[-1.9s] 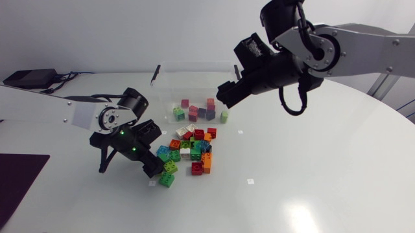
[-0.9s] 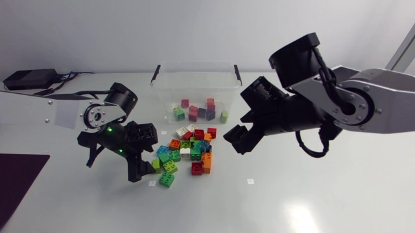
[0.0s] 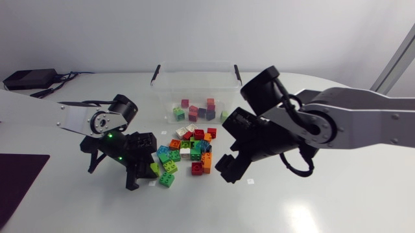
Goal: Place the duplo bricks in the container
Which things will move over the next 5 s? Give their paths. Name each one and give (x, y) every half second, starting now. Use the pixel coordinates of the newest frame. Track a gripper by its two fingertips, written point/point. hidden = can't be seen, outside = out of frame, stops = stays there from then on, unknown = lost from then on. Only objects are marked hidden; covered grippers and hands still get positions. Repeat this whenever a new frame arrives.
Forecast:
lime green brick: (154, 170) (143, 164) (132, 133) (142, 98) (155, 86) (163, 77) (173, 79) (184, 103) (187, 107) stops
orange brick: (207, 167) (207, 167) (207, 167) (207, 167) (207, 169) (208, 171) (212, 152) (213, 107) (211, 79) (212, 77) (215, 80)
robot's left gripper: (155, 171)/(155, 180) (144, 165)/(144, 175) (130, 142)/(132, 152) (146, 100)/(150, 107) (157, 89)/(160, 96) (164, 83)/(168, 89) (171, 70)/(177, 75) (156, 66)/(171, 79) (144, 104)/(155, 126) (151, 144)/(156, 170) (159, 171)/(159, 198)
robot's right gripper: (215, 173)/(232, 153) (201, 180)/(213, 158) (209, 186)/(214, 164) (202, 182)/(206, 163) (206, 181)/(209, 166) (208, 179)/(209, 171) (214, 171)/(215, 162) (212, 120)/(216, 112) (210, 81)/(216, 76) (208, 74)/(215, 71) (210, 72)/(223, 66)

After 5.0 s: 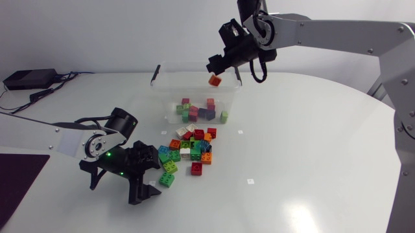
orange brick: (215, 80) (218, 104) (218, 104) (218, 104) hidden hidden hidden hidden hidden (217, 104) (216, 104)
green brick: (167, 179) (167, 179) (166, 181) (162, 191) (157, 170) (155, 141) (158, 113) (160, 84) (166, 80) (176, 110) (178, 116)
red brick: (196, 168) (196, 168) (196, 168) (196, 168) (196, 168) (197, 167) (197, 163) (197, 160) (200, 140) (208, 94) (209, 67)
robot's left gripper: (159, 171)/(159, 198) (170, 173)/(168, 201) (168, 178)/(164, 201) (164, 187)/(161, 198) (154, 173)/(153, 183) (153, 138)/(155, 146) (150, 100)/(154, 107) (155, 78)/(160, 82) (164, 72)/(174, 77) (147, 86)/(165, 98) (148, 128)/(164, 143)
robot's right gripper: (210, 72)/(223, 66) (213, 74)/(233, 65) (215, 106)/(234, 92) (215, 152)/(230, 132) (204, 191)/(211, 167) (192, 185)/(198, 161) (196, 183)/(200, 164) (192, 182)/(193, 174) (200, 153)/(202, 145) (206, 97)/(211, 91) (207, 71)/(213, 67)

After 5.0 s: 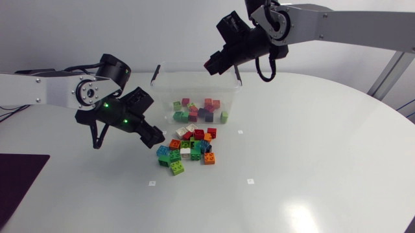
red brick: (209, 65) (212, 90) (217, 115) (217, 115) hidden hidden hidden hidden hidden (217, 115) (217, 115)
green brick: (165, 161) (165, 161) hidden hidden hidden hidden hidden hidden hidden hidden (183, 106)
orange brick: (209, 159) (209, 159) (209, 159) (209, 159) (209, 159) hidden (209, 159) (214, 156) (223, 149) (227, 131) (229, 102)
robot's left gripper: (148, 129)/(165, 144) (152, 152)/(170, 164) (154, 156)/(172, 167) (154, 158)/(168, 166) (160, 160)/(168, 164) (154, 156)/(162, 161) (146, 139)/(155, 143) (146, 118)/(155, 122) (157, 88)/(166, 91) (166, 74)/(176, 77) (154, 76)/(175, 86)
robot's right gripper: (206, 70)/(213, 66) (205, 68)/(218, 62) (208, 73)/(228, 63) (207, 100)/(228, 87) (205, 142)/(224, 125) (204, 165)/(222, 150) (203, 167)/(220, 155) (209, 160)/(220, 154) (219, 154)/(227, 151) (224, 138)/(232, 135) (223, 104)/(231, 102)

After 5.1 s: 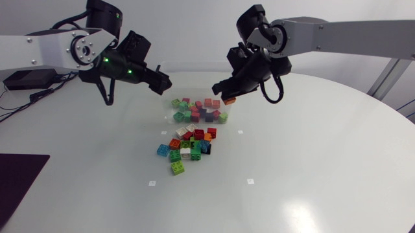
orange brick: (229, 99) (222, 77) (215, 85) (213, 107) hidden hidden (218, 107) (218, 107) (218, 107) hidden hidden
translucent blue brick: (163, 150) (163, 150) (163, 150) (163, 150) (163, 150) (160, 155) (160, 135) (164, 107) (172, 79) (178, 79) (178, 99)
translucent blue brick: (203, 145) (203, 145) (203, 145) (203, 145) (203, 145) (203, 145) (203, 145) (202, 146) (204, 142) (211, 125) (214, 104)
robot's left gripper: (152, 78)/(172, 89) (143, 112)/(156, 131) (159, 134)/(160, 157) (165, 138)/(160, 160) (165, 147)/(160, 164) (159, 156)/(157, 163) (156, 138)/(155, 145) (161, 112)/(161, 120) (168, 81)/(171, 87) (173, 69)/(181, 78) (158, 83)/(171, 100)
robot's right gripper: (223, 101)/(231, 99) (215, 73)/(223, 71) (208, 70)/(216, 69) (200, 75)/(219, 71) (203, 107)/(222, 96) (199, 138)/(212, 122) (201, 159)/(210, 141) (201, 159)/(208, 145) (201, 154)/(205, 147) (211, 134)/(215, 127) (214, 107)/(219, 101)

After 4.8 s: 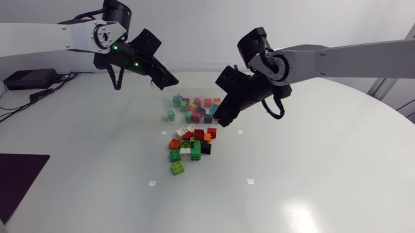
translucent blue brick: (215, 111) (213, 94) (212, 77) (213, 88) (208, 110) (208, 110) (208, 110) (208, 110) (208, 110) hidden hidden
green brick: (175, 156) (175, 156) (175, 156) (176, 156) (178, 158) (170, 165) (165, 171) (166, 172) hidden (135, 133) (128, 121)
robot's left gripper: (167, 72)/(179, 85) (156, 116)/(165, 138) (167, 147)/(172, 170) (174, 155)/(178, 179) (176, 156)/(181, 180) (165, 166)/(171, 191) (154, 159)/(162, 183) (160, 164)/(169, 181) (158, 166)/(162, 173) (135, 139)/(141, 145) (125, 125)/(131, 130)
robot's right gripper: (214, 119)/(219, 113) (214, 85)/(219, 80) (209, 74)/(216, 70) (207, 75)/(221, 69) (214, 83)/(232, 74) (219, 92)/(237, 82) (221, 96)/(239, 85) (215, 113)/(233, 100) (196, 161)/(212, 141) (178, 179)/(196, 161) (171, 183)/(188, 167)

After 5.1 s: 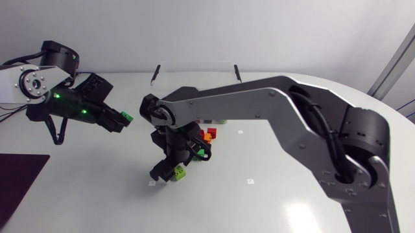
green brick: (126, 118) (145, 117) (163, 116) (182, 115) stops
lime green brick: (179, 173) (192, 150) (204, 126) (217, 103) (217, 75) (214, 72) (211, 92) (213, 108) (213, 108) hidden (213, 108)
orange brick: hidden hidden hidden (174, 144) (174, 144) (174, 144) (174, 144) (175, 145) (174, 148) (170, 143) (163, 126)
robot's left gripper: (123, 121)/(129, 126) (126, 91)/(133, 95) (151, 75)/(158, 78) (162, 75)/(177, 83) (158, 100)/(168, 119) (166, 129)/(167, 151) (175, 138)/(173, 159) (176, 142)/(174, 161) (176, 150)/(174, 161) (167, 147)/(166, 155) (163, 125)/(163, 133)
robot's right gripper: (171, 182)/(187, 167) (181, 177)/(188, 171) (196, 139)/(203, 134) (212, 108)/(220, 105) (215, 75)/(223, 74) (209, 70)/(216, 68) (203, 75)/(221, 72) (214, 100)/(234, 94) (204, 136)/(221, 124) (207, 151)/(216, 136) (209, 159)/(215, 147)

